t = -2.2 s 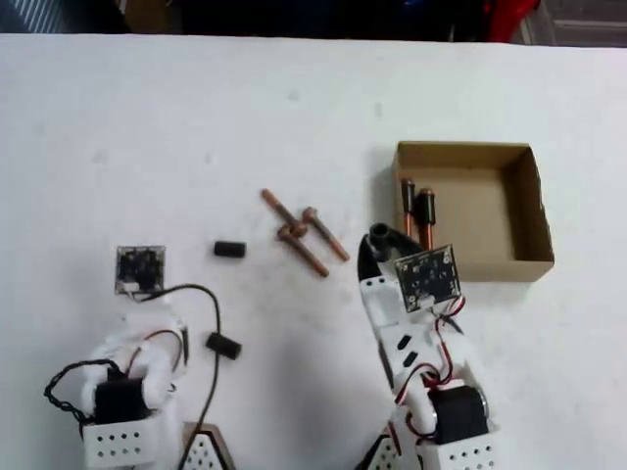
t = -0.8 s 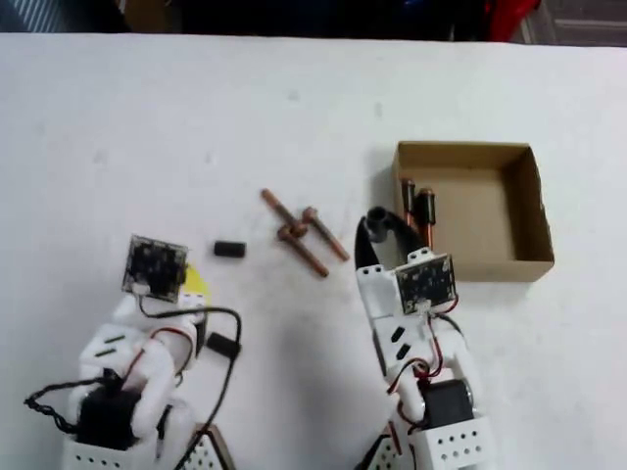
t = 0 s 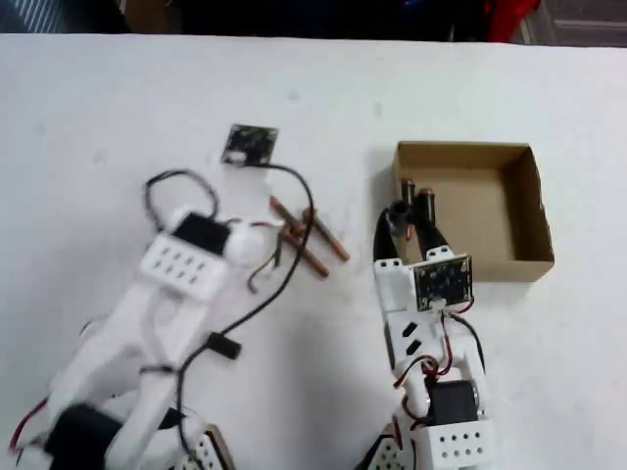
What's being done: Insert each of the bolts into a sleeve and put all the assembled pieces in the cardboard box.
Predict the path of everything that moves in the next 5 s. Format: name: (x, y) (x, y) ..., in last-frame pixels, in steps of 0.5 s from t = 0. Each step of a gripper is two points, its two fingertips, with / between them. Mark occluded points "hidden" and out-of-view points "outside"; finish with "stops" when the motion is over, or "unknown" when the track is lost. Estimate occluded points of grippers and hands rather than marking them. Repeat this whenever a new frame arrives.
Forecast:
copper bolt: (302, 251) (302, 251) (302, 252) (302, 253) (299, 257) (294, 261) (289, 265) (284, 268) (278, 261) (272, 254) (266, 247)
left gripper: (257, 212)/(277, 214) (284, 238)/(323, 234) (281, 241)/(315, 237) (278, 244)/(307, 241) (273, 246)/(300, 241) (265, 247)/(293, 243) (257, 250)/(282, 249) (249, 254)/(271, 255) (249, 241)/(273, 243) (249, 228)/(275, 230) (250, 215)/(276, 218)

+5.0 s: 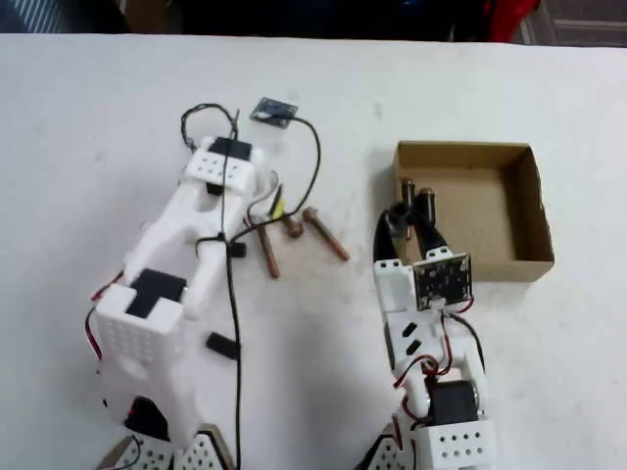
copper bolt: (266, 247) (268, 247) (268, 247) (268, 247) (268, 247) (268, 246) (264, 243) (258, 233) (250, 223) (238, 217) (221, 222)
black sleeve: (399, 218) (405, 219) (405, 219) (405, 219) (405, 219) (405, 219) (405, 219) (381, 225) (352, 233) (322, 245) (308, 236)
left gripper: (250, 215)/(276, 218) (248, 219)/(288, 231) (246, 223)/(287, 226) (246, 232)/(285, 232) (248, 233)/(286, 231) (250, 233)/(284, 231) (253, 229)/(271, 229) (250, 217)/(264, 218) (244, 203)/(258, 206) (234, 191)/(249, 194) (221, 189)/(238, 193)
right gripper: (385, 211)/(409, 210) (391, 211)/(415, 210) (391, 211)/(415, 210) (391, 211)/(415, 210) (391, 211)/(415, 210) (391, 211)/(415, 210) (391, 211)/(415, 210) (367, 220)/(391, 214) (338, 231)/(360, 221) (308, 243)/(330, 232) (293, 235)/(316, 222)

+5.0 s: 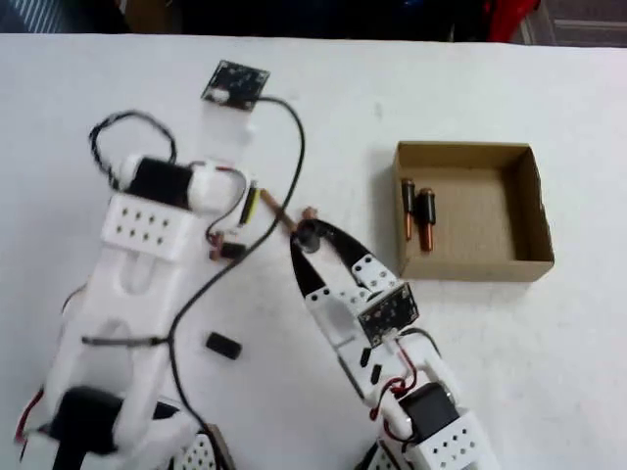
copper bolt: (221, 222) (223, 183) (254, 156) (270, 164) (280, 180) (291, 196) (295, 211) (300, 226) (304, 236) (306, 244) (306, 245)
black sleeve: (308, 236) (309, 244) (310, 247) (310, 248) (310, 249) (311, 250) hidden hidden hidden (309, 255) (309, 255)
left gripper: (221, 189)/(238, 193) (222, 160)/(238, 165) (248, 144)/(266, 149) (262, 154)/(282, 160) (273, 171)/(293, 176) (283, 188)/(305, 192) (287, 204)/(308, 208) (290, 221)/(312, 225) (292, 225)/(323, 235) (288, 218)/(331, 233) (264, 184)/(315, 196)
right gripper: (293, 235)/(316, 222) (294, 241)/(319, 231) (296, 244)/(320, 235) (296, 245)/(321, 235) stops

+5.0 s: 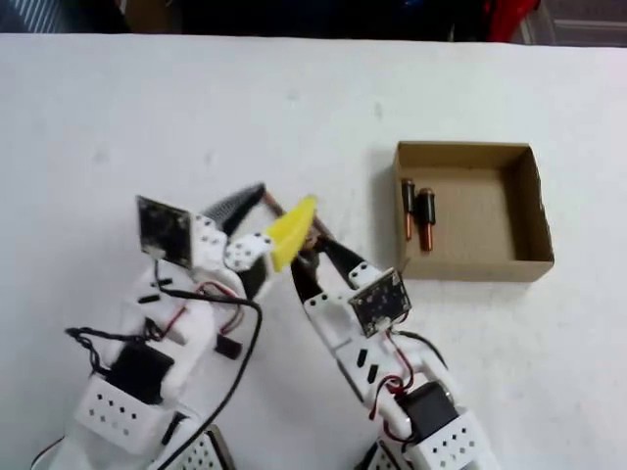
copper bolt: (306, 245) (321, 241) (343, 237) (393, 215) (439, 191) (452, 188) (449, 206) (445, 213) hidden hidden (445, 211)
black sleeve: (309, 255) (323, 251) (344, 246) (393, 224) (438, 195) (454, 178) hidden hidden hidden hidden (444, 203)
left gripper: (264, 184)/(315, 196) (209, 191)/(245, 199) (162, 220)/(173, 223) (153, 255)/(159, 257) (170, 287)/(177, 289) (174, 299)/(180, 300) (174, 300)/(181, 301) (174, 301)/(181, 302) (163, 300)/(169, 301) (143, 300)/(150, 300) (129, 303)/(135, 302)
right gripper: (294, 250)/(319, 238) (308, 245)/(334, 235) (328, 239)/(354, 231) (378, 217)/(404, 212) (424, 190)/(450, 187) (441, 183)/(463, 182) (437, 198)/(461, 198) (430, 204)/(459, 202) (421, 193)/(454, 189) (391, 183)/(422, 176) (294, 218)/(320, 202)

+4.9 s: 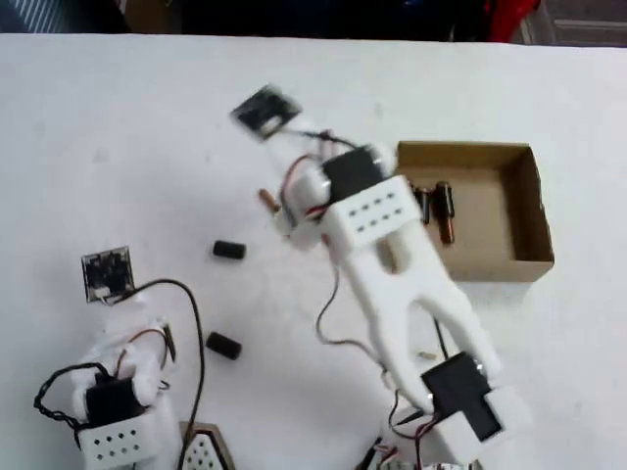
left gripper: (133, 302)/(140, 301) (110, 309)/(117, 307) (88, 317)/(94, 314) (65, 324)/(71, 320) (61, 327)/(67, 323) (61, 327)/(67, 323) (61, 327)/(67, 323) (61, 327)/(67, 323) (61, 327)/(67, 323) (62, 327)/(68, 323) (69, 323)/(75, 320)
right gripper: (299, 211)/(325, 195) (274, 250)/(297, 231) (250, 290)/(268, 267) (225, 329)/(239, 303) (220, 357)/(233, 330) (221, 355)/(230, 336) (235, 343)/(246, 324) (273, 294)/(288, 278) (286, 296)/(301, 281) (292, 287)/(307, 273) (302, 271)/(318, 258)

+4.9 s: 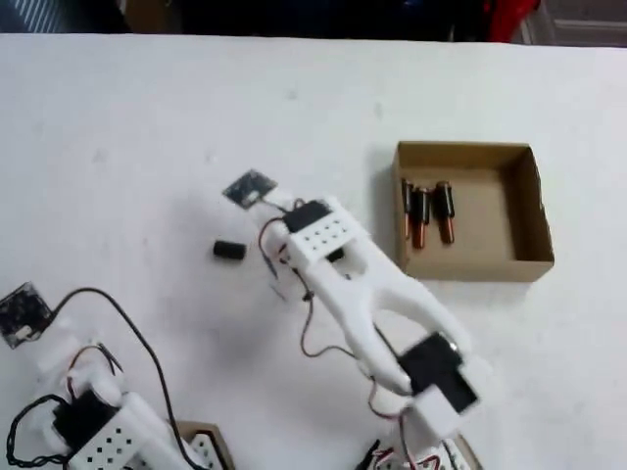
black sleeve: hidden hidden (361, 262) (384, 258) (381, 248) (377, 238) (374, 233) (374, 238) (374, 238) (386, 231) (387, 227)
left gripper: (63, 326)/(69, 322) (95, 312)/(102, 310) (152, 299)/(159, 299) (171, 290)/(178, 291) (169, 270)/(176, 271) (168, 272)/(173, 275) (156, 264)/(161, 267) (141, 255)/(146, 258) (157, 232)/(163, 235) (201, 211)/(205, 217) (228, 204)/(229, 214)
right gripper: (297, 275)/(312, 261) (323, 257)/(342, 243) (348, 271)/(370, 257) (371, 259)/(394, 251) (366, 250)/(390, 241) (362, 236)/(387, 229) (360, 232)/(384, 225) (360, 237)/(384, 230) (360, 237)/(384, 230) (371, 229)/(396, 223) (373, 225)/(397, 219)

